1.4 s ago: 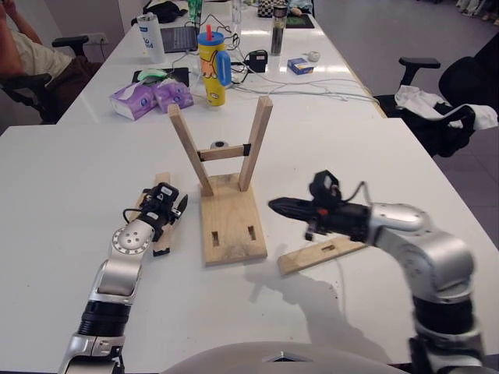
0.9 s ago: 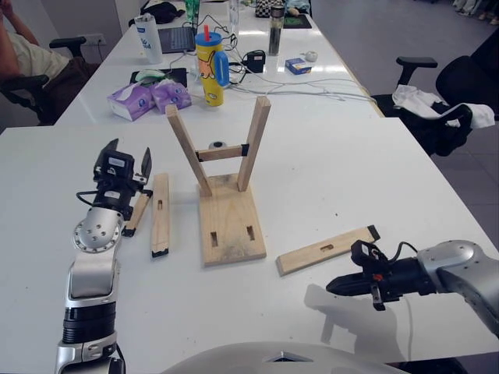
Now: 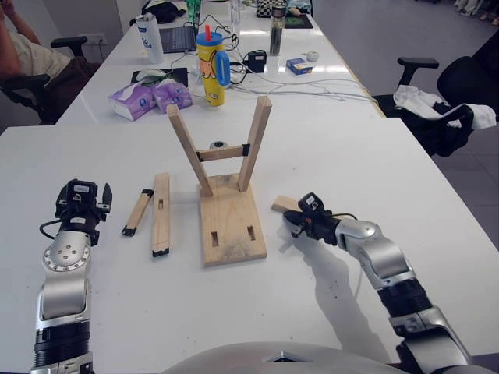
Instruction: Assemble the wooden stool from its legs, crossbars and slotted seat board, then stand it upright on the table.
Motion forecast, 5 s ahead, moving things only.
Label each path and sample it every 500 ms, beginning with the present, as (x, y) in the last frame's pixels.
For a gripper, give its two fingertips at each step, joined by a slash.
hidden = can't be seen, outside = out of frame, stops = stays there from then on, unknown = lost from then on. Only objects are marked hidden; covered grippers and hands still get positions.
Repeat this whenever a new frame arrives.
short wooden crossbar with black ends: (137, 213) (138, 212) (138, 212) (128, 172) (161, 101) (240, 95) (254, 118) (273, 134) (313, 162) (343, 184) (334, 180)
slotted wooden leg: (320, 217) (323, 214) (326, 210) (328, 208) stops
left gripper: (74, 183)/(107, 183) (96, 196)/(120, 196) (117, 209)/(133, 209) (120, 181)/(133, 181) (149, 112)/(164, 118) (224, 102)/(237, 116) (239, 121)/(251, 135) (240, 128)/(254, 142) (232, 135)/(250, 151) (226, 141)/(247, 158) (225, 142)/(247, 159)
right gripper: (283, 215)/(285, 212) (301, 187)/(304, 184) (319, 159)/(322, 157) (326, 133)/(329, 131) (298, 107)/(302, 105) (269, 86)/(273, 80) (273, 81)/(278, 74) (288, 97)/(291, 93) (322, 132)/(326, 128) (347, 158)/(351, 155) (339, 154)/(343, 150)

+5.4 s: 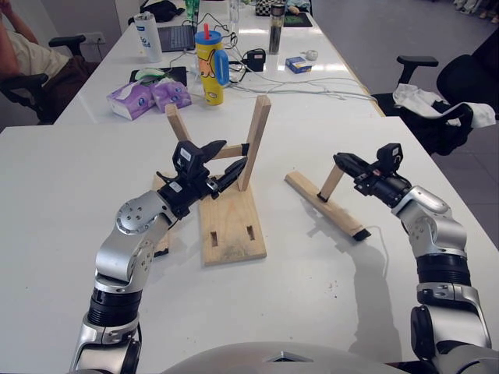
wooden stool seat with two attached legs: (228, 193) (228, 193) (228, 193) (228, 193) (228, 193) (228, 193) (228, 193) (228, 193) (228, 193) (227, 189) (226, 183)
short wooden crossbar with black ends: (332, 181) (330, 181) (329, 181) (327, 181) (326, 181) (326, 181) (330, 181) (332, 181) (330, 182) (335, 157) (346, 115)
slotted wooden leg: (326, 206) (325, 206) (324, 206) (323, 206) (323, 206) (323, 206) (324, 207) (324, 207) (322, 207) (315, 181) (304, 137)
left gripper: (226, 141)/(247, 157) (223, 139)/(244, 156) (219, 137)/(240, 154) (216, 135)/(237, 153) (213, 132)/(235, 148) (210, 131)/(233, 145) (206, 134)/(229, 148) (208, 158)/(227, 174) (221, 213)/(230, 236) (227, 215)/(234, 239) (230, 182)/(240, 202)
right gripper: (333, 157)/(338, 153) (327, 144)/(336, 141) (322, 131)/(335, 128) (317, 118)/(334, 115) (323, 84)/(341, 81) (324, 73)/(341, 69) (300, 154)/(313, 144) (294, 206)/(307, 192) (316, 214)/(332, 201) (318, 198)/(335, 188) (309, 166)/(323, 161)

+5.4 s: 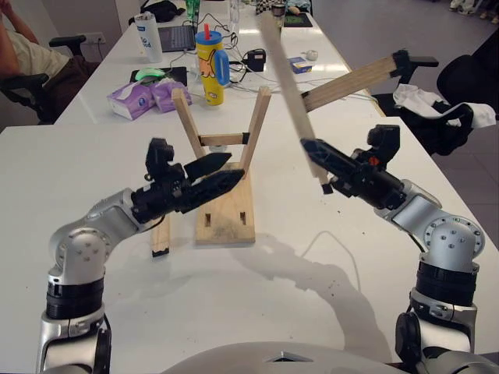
short wooden crossbar with black ends: (355, 81) (319, 113) (303, 131) (238, 124) (190, 118) (204, 145) (225, 163) (233, 178) (230, 186) (222, 191) (215, 195)
slotted wooden leg: (295, 103) (261, 143) (251, 168) (194, 155) (148, 143) (166, 166) (186, 176) (193, 183) (188, 188) (180, 190) (171, 193)
left gripper: (232, 155)/(245, 172) (235, 143)/(246, 151) (235, 144)/(245, 149) (180, 136)/(187, 140) (140, 125)/(146, 132) (159, 148)/(167, 158) (183, 158)/(190, 172) (194, 166)/(198, 184) (184, 184)/(192, 198) (166, 208)/(181, 214) (149, 233)/(171, 231)
right gripper: (301, 141)/(313, 139) (283, 183)/(293, 172) (277, 205)/(285, 190) (267, 220)/(273, 204) (237, 243)/(242, 219) (254, 237)/(259, 213) (257, 238)/(262, 214) (254, 241)/(259, 217) (246, 242)/(252, 218) (234, 242)/(243, 220) (222, 242)/(233, 222)

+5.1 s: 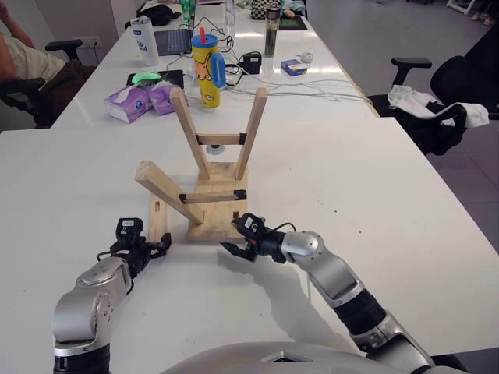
slotted wooden leg: (158, 216) (142, 202) (85, 87) (257, 43) (314, 158) (315, 193) (312, 206) (303, 176) (284, 176) (269, 180) (258, 183)
left gripper: (145, 238)/(168, 234) (132, 219)/(151, 218) (76, 123)/(101, 120) (235, 62)/(262, 78) (267, 191)/(285, 209) (264, 220)/(279, 241) (265, 228)/(274, 252) (226, 228)/(241, 254) stops
right gripper: (220, 242)/(232, 222) (221, 240)/(233, 220) (232, 233)/(247, 215) (274, 211)/(288, 199) (365, 155)/(334, 153) (345, 159)/(320, 157) (332, 169)/(319, 168) (311, 157)/(310, 149) (287, 160)/(288, 149) (265, 172)/(266, 158) (246, 184)/(249, 165)

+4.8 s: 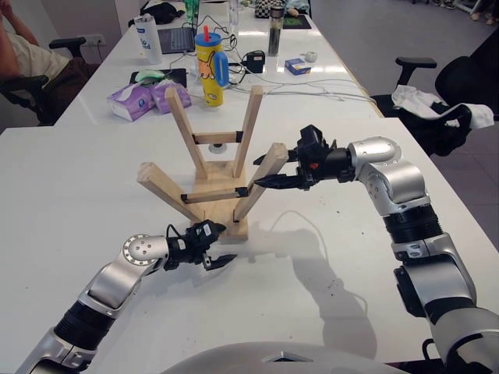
wooden stool seat with two attached legs: (218, 175) (216, 177) (213, 176) (210, 177) (211, 176) (215, 171) (219, 169) (222, 170) (225, 170) (228, 171) (232, 171)
short wooden crossbar with black ends: (214, 196) (212, 195) (204, 191) (198, 189) (197, 189) (205, 186) (213, 185) (217, 186) (220, 188) stops
slotted wooden leg: (170, 192) (169, 194) (163, 187) (158, 184) (156, 182) (164, 179) (173, 178) (176, 180) (179, 181) (182, 180) (185, 179)
slotted wooden leg: (261, 182) (253, 185) (244, 185) (237, 185) (235, 185) (243, 180) (253, 178) (256, 180) (259, 182) stops
left gripper: (226, 228)/(237, 255) (227, 228)/(239, 256) (185, 142)/(216, 174) (170, 110)/(204, 142) (178, 158)/(205, 183) (181, 196)/(210, 214) (190, 218)/(214, 231) (190, 225)/(212, 237) (190, 232)/(210, 243) (197, 227)/(216, 240) (206, 220)/(223, 233)
right gripper: (253, 182)/(253, 163) (235, 188)/(243, 168) (227, 186)/(236, 167) (221, 186)/(229, 167) (221, 185)/(226, 166) (235, 176)/(244, 158) (255, 173)/(266, 156) (268, 184)/(278, 166) (280, 196)/(290, 176) (261, 165)/(272, 150) (235, 125)/(246, 115)

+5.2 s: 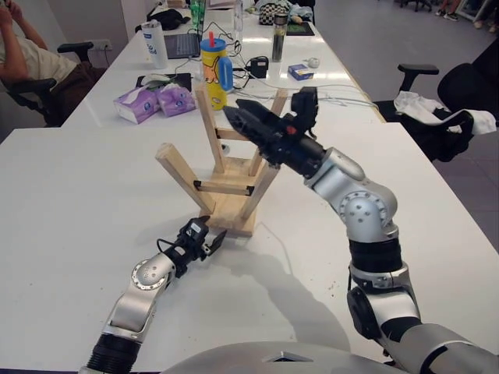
wooden stool seat with two attached legs: (234, 171) (235, 173) (242, 179) (252, 189) (258, 187) (257, 168) (256, 148) (256, 148) (255, 147) (253, 136) (246, 111)
short wooden crossbar with black ends: (224, 188) (213, 189) (206, 189) (203, 188) (203, 184) (209, 177) (216, 170) (216, 170) (215, 168) (206, 154) (195, 118)
slotted wooden leg: (186, 178) (176, 175) (177, 171) (185, 167) (194, 168) (204, 178) (214, 187) (214, 187) (213, 186) (205, 168) (187, 118)
slotted wooden leg: (261, 185) (249, 191) (233, 200) (215, 210) (206, 205) (209, 177) (213, 149) (213, 149) (212, 148) (204, 137) (195, 117)
left gripper: (209, 217)/(226, 231) (182, 222)/(201, 234) (171, 228)/(191, 240) (170, 234)/(190, 247) (179, 231)/(200, 245) (203, 212)/(223, 229) (227, 193)/(247, 213) (239, 190)/(261, 202) (248, 185)/(270, 190) (245, 168)/(257, 172) (240, 127)/(250, 130)
right gripper: (224, 108)/(236, 100) (230, 153)/(240, 140) (258, 185)/(265, 174) (299, 210)/(304, 204) (317, 216)/(320, 214) (300, 194)/(302, 192) (282, 173)/(285, 171) (292, 182)/(295, 179) (298, 188)/(302, 186) (296, 187)/(300, 185) (302, 186)/(305, 184)

